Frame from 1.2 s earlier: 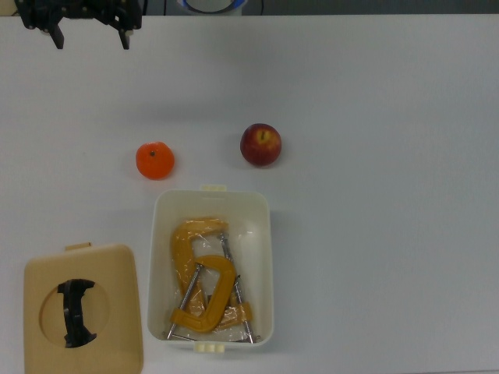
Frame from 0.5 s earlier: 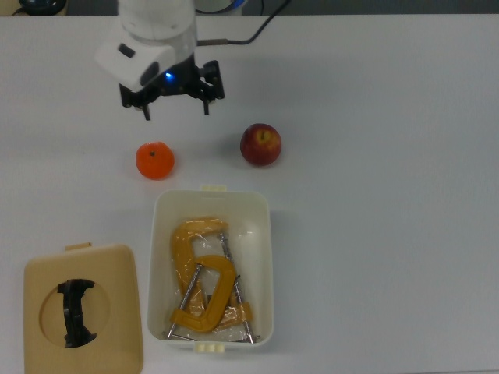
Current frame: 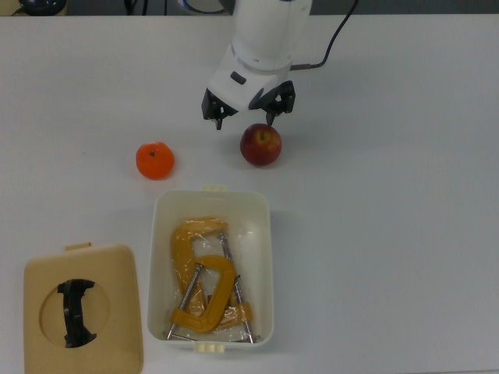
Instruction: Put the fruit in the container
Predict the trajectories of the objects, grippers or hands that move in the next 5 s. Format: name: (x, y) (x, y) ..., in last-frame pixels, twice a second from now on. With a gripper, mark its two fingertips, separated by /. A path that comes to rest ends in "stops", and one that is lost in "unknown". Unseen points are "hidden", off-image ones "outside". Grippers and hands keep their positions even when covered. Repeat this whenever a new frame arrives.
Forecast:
red apple: (260, 145) (256, 146) (259, 146) (242, 153) (195, 174) (192, 216) (188, 235) stops
orange: (155, 161) (155, 161) (155, 161) (155, 161) (155, 161) (155, 161) (155, 161) (155, 161) (155, 161) (143, 162) (137, 148)
gripper: (222, 126)/(269, 122) (238, 145)/(279, 143) (242, 148)/(279, 145) (222, 152)/(266, 154) (165, 161)/(214, 172) (171, 199)/(217, 217) (165, 183)/(217, 198) (150, 141)/(201, 143) (142, 155)/(188, 155) (117, 165)/(161, 167) (120, 164)/(159, 169)

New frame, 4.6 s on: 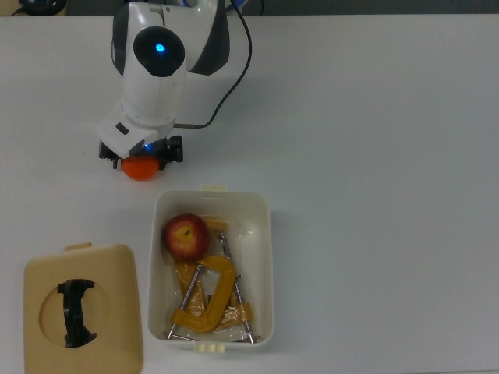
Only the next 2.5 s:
orange: (140, 162) (137, 145) (167, 172) (185, 219) (203, 239) (244, 240)
gripper: (119, 167)/(163, 169) (119, 156)/(160, 163) (147, 171)/(191, 180) (164, 214)/(210, 230) (160, 196)/(210, 212) (143, 114)/(197, 117)

